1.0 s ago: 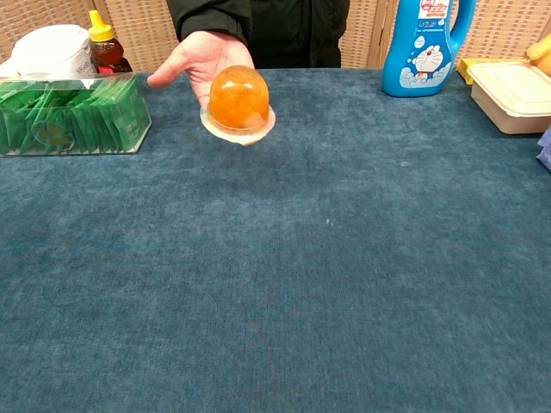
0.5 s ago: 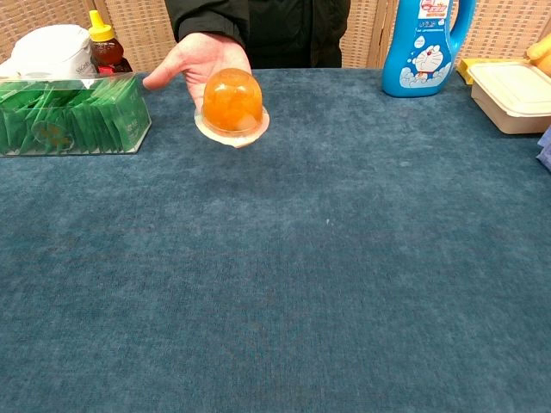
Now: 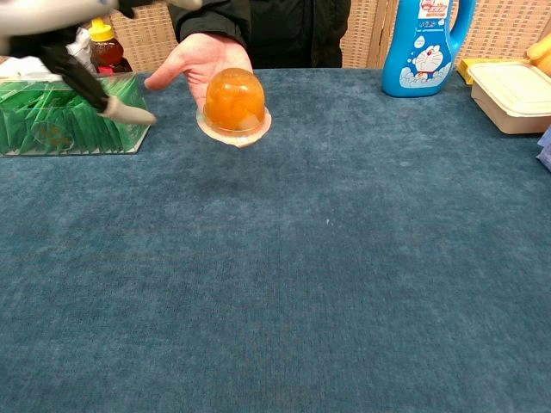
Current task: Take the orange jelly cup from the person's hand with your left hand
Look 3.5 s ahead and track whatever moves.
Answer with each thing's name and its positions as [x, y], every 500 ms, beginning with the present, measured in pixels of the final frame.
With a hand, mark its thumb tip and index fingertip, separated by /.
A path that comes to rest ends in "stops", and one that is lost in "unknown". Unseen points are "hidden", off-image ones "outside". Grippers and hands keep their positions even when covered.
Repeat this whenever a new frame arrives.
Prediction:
orange jelly cup: [234, 107] [232, 103] [231, 98] [233, 98] [230, 80] [206, 61] [147, 136] [176, 176]
left robot hand: [155, 120]/[199, 4] [222, 109]/[257, 19] [227, 119]/[259, 40] [231, 121]/[255, 57] [230, 102]/[247, 49] [206, 83]/[225, 26] [141, 154]/[164, 99] [160, 189]/[186, 119]
human hand on the right: [147, 83]/[220, 132] [145, 83]/[219, 129] [143, 82]/[219, 125] [144, 83]/[221, 124] [144, 81]/[226, 120] [144, 72]/[234, 111] [142, 55]/[237, 104] [141, 52]/[233, 99]

